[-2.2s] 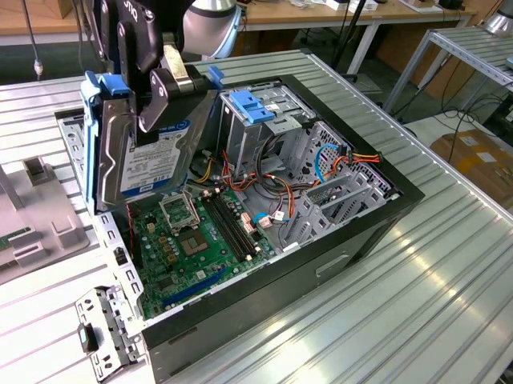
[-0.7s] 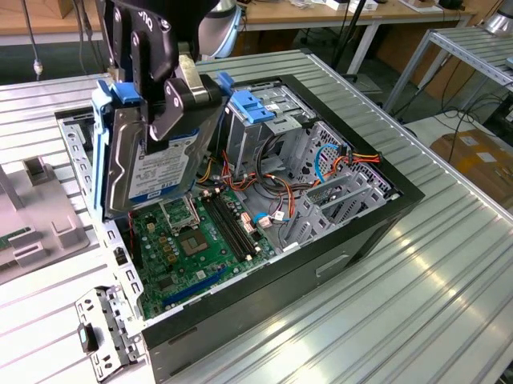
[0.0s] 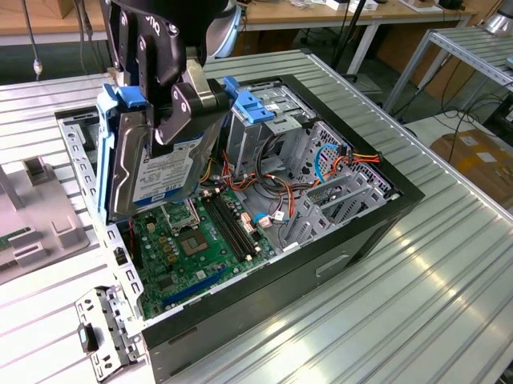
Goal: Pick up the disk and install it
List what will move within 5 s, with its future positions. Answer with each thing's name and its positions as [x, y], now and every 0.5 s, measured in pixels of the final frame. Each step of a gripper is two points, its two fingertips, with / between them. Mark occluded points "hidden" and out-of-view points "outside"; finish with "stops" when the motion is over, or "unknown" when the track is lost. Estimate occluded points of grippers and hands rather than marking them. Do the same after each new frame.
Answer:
hard disk in blue caddy: [159, 151] [162, 153] [165, 155] [169, 157] [173, 159] [177, 161] [182, 162] [187, 164] [192, 165] [196, 166] [200, 167]
gripper: [145, 129]/[159, 151] [148, 131]/[163, 153] [152, 133]/[166, 155] [154, 135]/[169, 157] [159, 138]/[174, 160] [165, 140]/[180, 163] [171, 143]/[186, 165] [175, 143]/[190, 166] [180, 144]/[195, 166] [184, 144]/[200, 167] [189, 145]/[204, 167]

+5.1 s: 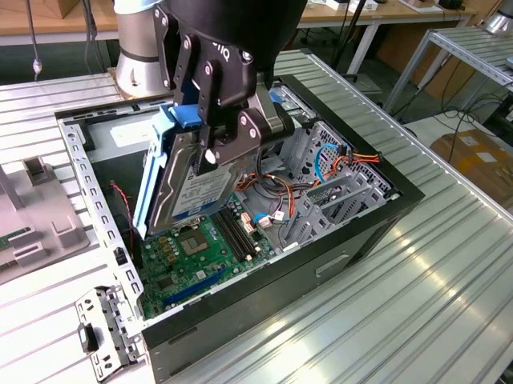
hard disk in blue caddy: [201, 167] [205, 168] [210, 169] [214, 170] [218, 171] [224, 172] [228, 173] [232, 174] [239, 176] [246, 178] [253, 180]
gripper: [189, 145]/[205, 167] [194, 146]/[209, 168] [200, 146]/[216, 168] [204, 146]/[220, 169] [209, 147]/[224, 169] [215, 148]/[231, 170] [219, 148]/[236, 170] [224, 149]/[240, 171] [229, 150]/[245, 172] [235, 151]/[251, 173] [254, 155]/[271, 177]

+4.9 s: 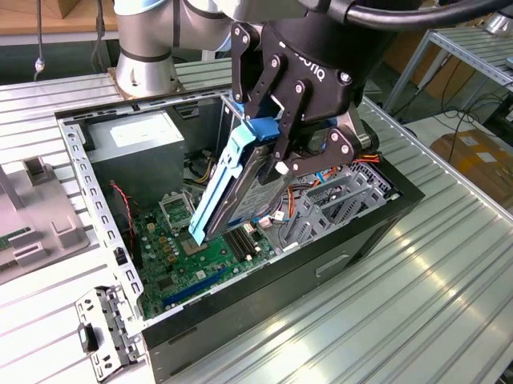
hard disk in blue caddy: [252, 179] [256, 181] [261, 183] [265, 185] [269, 187] [274, 188] [278, 190] [283, 191] [287, 193] [290, 194] [294, 196]
gripper: [245, 153]/[262, 175] [260, 157]/[277, 179] [263, 158]/[280, 180] [267, 160]/[285, 183] [273, 163]/[291, 185] [279, 164]/[296, 187] [282, 166]/[300, 188] [287, 167]/[305, 189] [291, 168]/[309, 191] [296, 170]/[314, 192] [299, 171]/[317, 193]

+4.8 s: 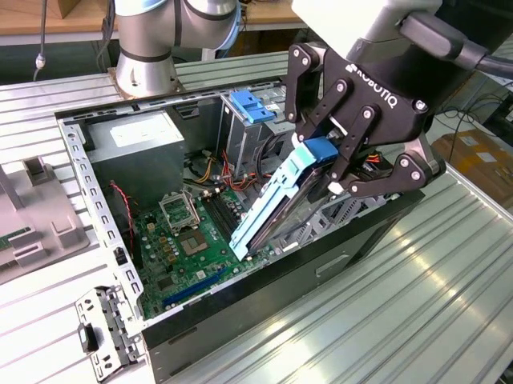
hard disk in blue caddy: [293, 195] [297, 196] [301, 198] [305, 199] [309, 200] [313, 201] [318, 203] [323, 204] [327, 205] [329, 203] [331, 199]
gripper: [298, 171]/[316, 193] [302, 172]/[320, 194] [306, 173]/[324, 196] [309, 174]/[328, 197] [314, 176]/[333, 198] [318, 177]/[337, 200] [323, 179]/[342, 201] [327, 180]/[346, 203] [332, 182]/[351, 205] [336, 181]/[355, 203] [334, 175]/[353, 197]

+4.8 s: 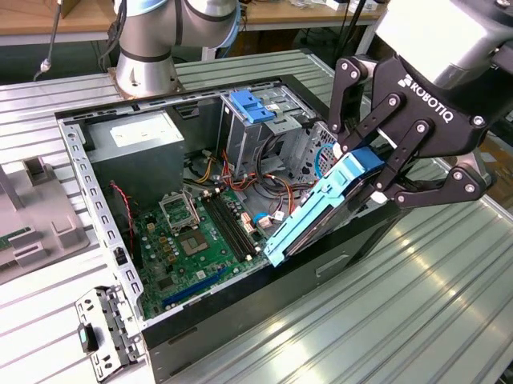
hard disk in blue caddy: [331, 202] [330, 195] [330, 188] [329, 182] [330, 176] [334, 173] [338, 170] [343, 166] [348, 162] [352, 158] [357, 154]
gripper: [335, 178]/[354, 200] [332, 170]/[350, 191] [332, 163]/[350, 183] [332, 158]/[350, 178] [333, 153]/[350, 172] [333, 149]/[351, 168] [342, 146]/[359, 165] [347, 143]/[364, 162] [351, 137]/[367, 155] [357, 134]/[373, 152] [363, 131]/[379, 148]

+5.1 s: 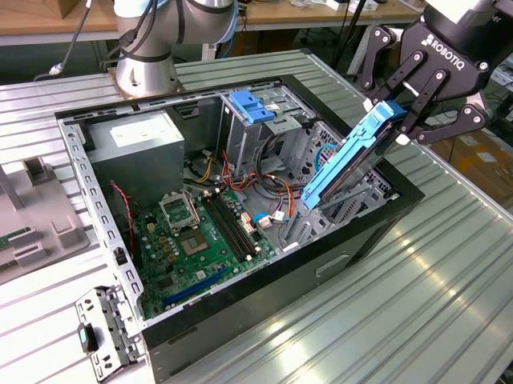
hard disk in blue caddy: [358, 153] [364, 150] [368, 148] [371, 147] [373, 147] [376, 145] [378, 145] [378, 145] [378, 146] stops
gripper: [364, 130]/[380, 148] [370, 128]/[386, 144] [374, 125]/[390, 141] [376, 124]/[392, 141] [378, 124]/[394, 140] [385, 122]/[401, 138] [386, 122]/[401, 137] [387, 123]/[402, 139] [386, 124]/[400, 140] stops

